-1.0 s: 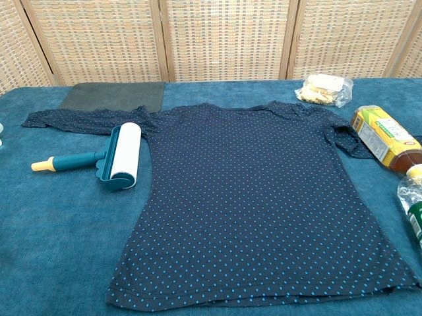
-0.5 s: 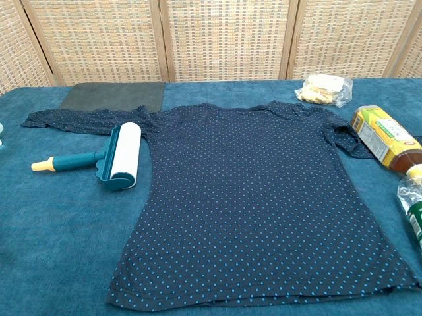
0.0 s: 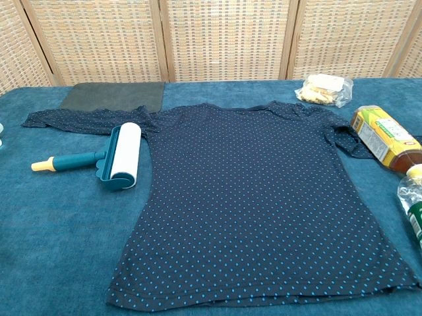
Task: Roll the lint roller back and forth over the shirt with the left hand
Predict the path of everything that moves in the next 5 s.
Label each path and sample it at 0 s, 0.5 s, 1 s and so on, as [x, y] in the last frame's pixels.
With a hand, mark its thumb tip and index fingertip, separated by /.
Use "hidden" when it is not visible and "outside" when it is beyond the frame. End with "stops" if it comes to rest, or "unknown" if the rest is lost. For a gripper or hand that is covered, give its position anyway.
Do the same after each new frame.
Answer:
teal and white lint roller: [105, 158] [105, 158] [105, 158] [105, 158] [105, 158] [105, 158] [106, 158] [108, 146] [112, 136] [123, 144] [151, 149]
left robot hand: outside outside [14, 145]/[27, 117] [39, 149]/[48, 132] [54, 161]/[61, 144] [63, 168]/[71, 151] [72, 172]/[77, 154] [74, 159]/[76, 142] [75, 141]/[81, 125] [87, 146]/[93, 131] [115, 151]/[121, 136]

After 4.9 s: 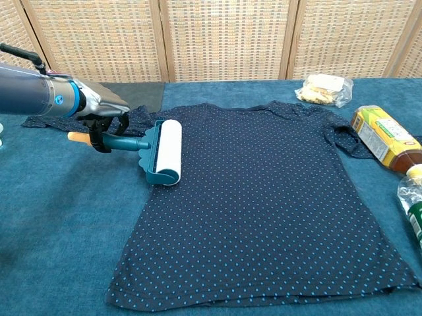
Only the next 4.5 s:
teal and white lint roller: [146, 149] [170, 149] [206, 154] [172, 156] [151, 157] [187, 159] [208, 160] [168, 155] [138, 157] [128, 160]
left robot hand: [110, 151]/[116, 136] [135, 150]/[142, 136] [170, 154]/[176, 139] [135, 156]/[142, 140] [114, 158]/[122, 142] [149, 160]/[156, 144] [169, 163]/[175, 146] [131, 157]/[137, 141] [100, 155]/[125, 124] [84, 144]/[114, 90]

